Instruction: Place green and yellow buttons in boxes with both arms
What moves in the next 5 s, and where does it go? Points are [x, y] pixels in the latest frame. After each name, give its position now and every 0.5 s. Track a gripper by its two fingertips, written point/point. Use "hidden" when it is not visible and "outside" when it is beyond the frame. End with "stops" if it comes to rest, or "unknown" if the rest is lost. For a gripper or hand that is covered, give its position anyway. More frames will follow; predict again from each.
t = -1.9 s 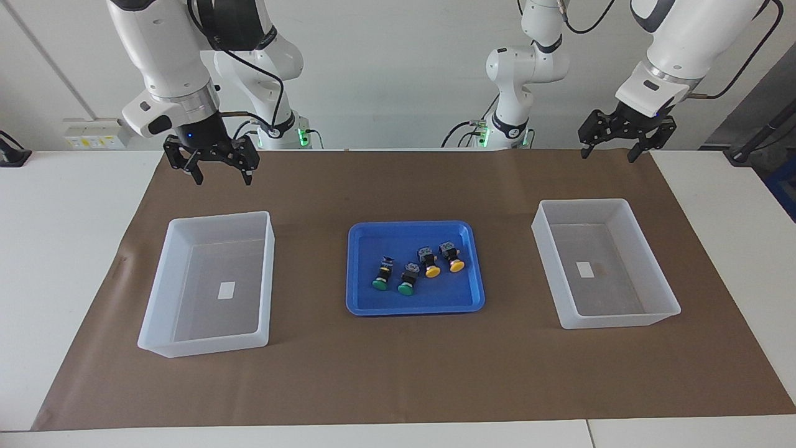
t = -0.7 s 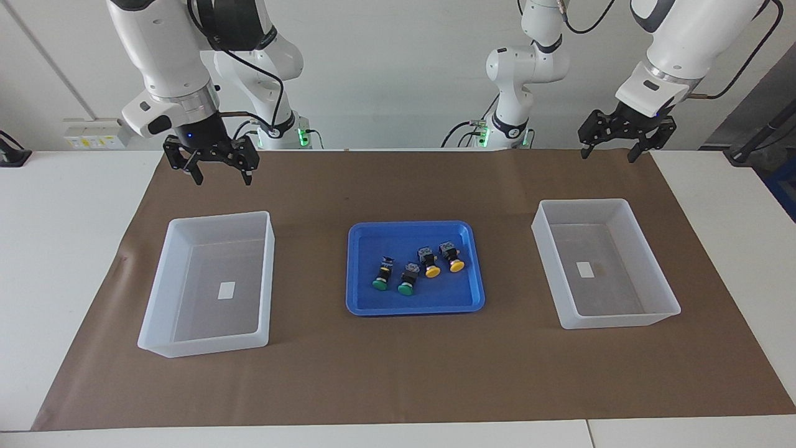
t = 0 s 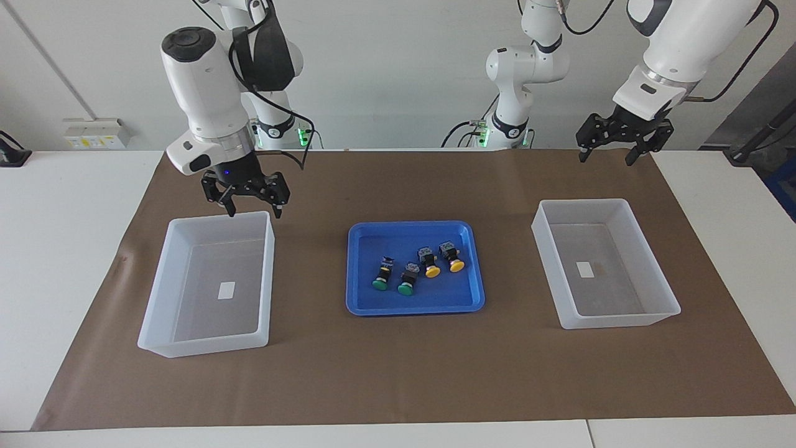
green push button: [383, 274] [383, 274] [383, 274] [383, 274] [383, 274] [362, 271] [286, 262] [235, 260] [205, 282] [192, 313] [188, 325]
robot's left gripper: [585, 159]/[628, 162] [575, 165]/[618, 166] [575, 167]/[617, 167] [571, 170]/[613, 169] [571, 170]/[612, 168] [561, 180]/[602, 178] [509, 217]/[543, 211] [463, 246]/[493, 237] [443, 261]/[471, 250] [440, 263]/[468, 252] [442, 262]/[465, 253]
robot's right gripper: [234, 214]/[276, 215] [305, 241]/[343, 244] [349, 260]/[384, 264] [369, 273]/[401, 278] [380, 279]/[391, 280] [356, 274]/[368, 276] [282, 263]/[296, 265] [229, 262]/[244, 263] [202, 284]/[216, 284] [187, 315]/[201, 315] [184, 330]/[198, 329]

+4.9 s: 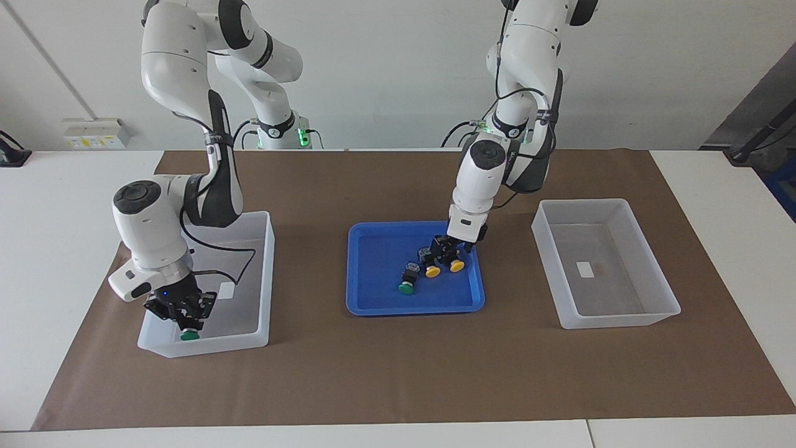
green push button: [408, 279] [408, 279] [408, 279] [408, 279] [408, 279] [408, 279] [408, 279] [408, 279] [408, 279] [403, 276] [320, 271]
yellow push button: [451, 258] [451, 258] [451, 258] [464, 252] [529, 231] [598, 239] [590, 257] stops
robot's left gripper: [441, 262]/[466, 252] [440, 262]/[461, 253] [444, 261]/[457, 256] [477, 235]/[492, 229] [566, 231]/[581, 226] [602, 245]/[617, 243] [582, 260]/[597, 258] [576, 260]/[606, 257] [598, 240]/[632, 236] [546, 228]/[581, 222] [470, 238]/[501, 231]
robot's right gripper: [184, 327]/[199, 327] [182, 334]/[200, 333] [163, 323]/[207, 322] [179, 276]/[225, 277] [257, 267]/[297, 273] [324, 277]/[362, 284] [379, 284]/[414, 292] [388, 280]/[422, 289] [392, 280]/[418, 286] [392, 279]/[404, 282] [300, 272]/[314, 275]

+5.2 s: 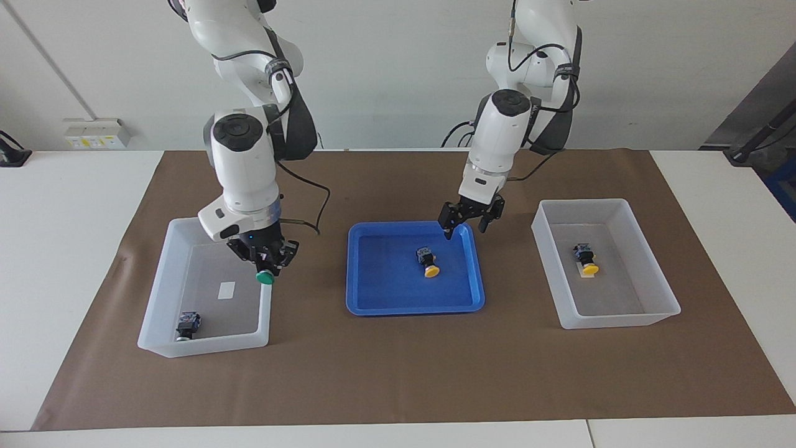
green push button: [265, 268] [230, 275] [202, 311] [198, 327] [200, 331] stops
yellow push button: [429, 263] [429, 263] [429, 263] [430, 264] [445, 263] [507, 252] [594, 259] [579, 268] [573, 273] stops
robot's left gripper: [449, 239]/[480, 232] [417, 261]/[447, 252] [410, 262]/[440, 253] [421, 265]/[436, 261] [464, 256]/[479, 250] [544, 254]/[558, 247] [588, 257]/[602, 252] [568, 267]/[581, 263] [567, 267]/[596, 259] [585, 236]/[619, 231] [570, 204]/[610, 206]
robot's right gripper: [262, 271]/[276, 273] [209, 287]/[224, 287] [197, 313]/[211, 314] [196, 333]/[210, 333] [189, 339]/[211, 339] [179, 335]/[220, 335] [185, 282]/[230, 282] [190, 212]/[236, 214] [192, 189]/[238, 191] [187, 184]/[234, 186] [185, 184]/[232, 186]

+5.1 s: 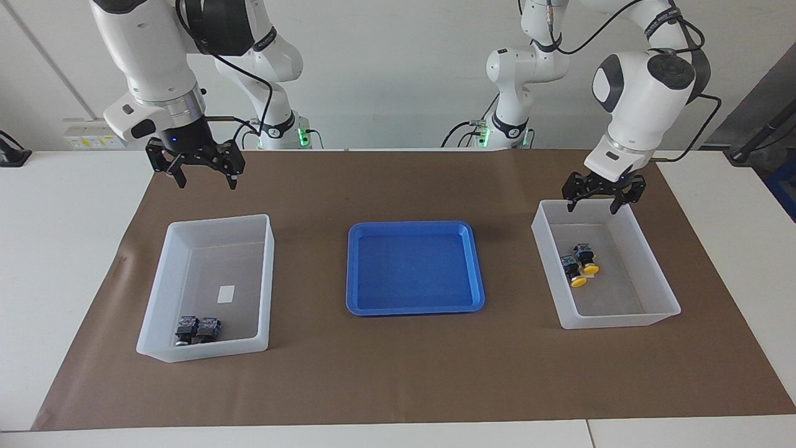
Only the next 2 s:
robot's left gripper: [569, 201]/[610, 203] [577, 175]/[620, 179] [582, 171]/[625, 173] [582, 170]/[625, 171] [585, 165]/[629, 167]

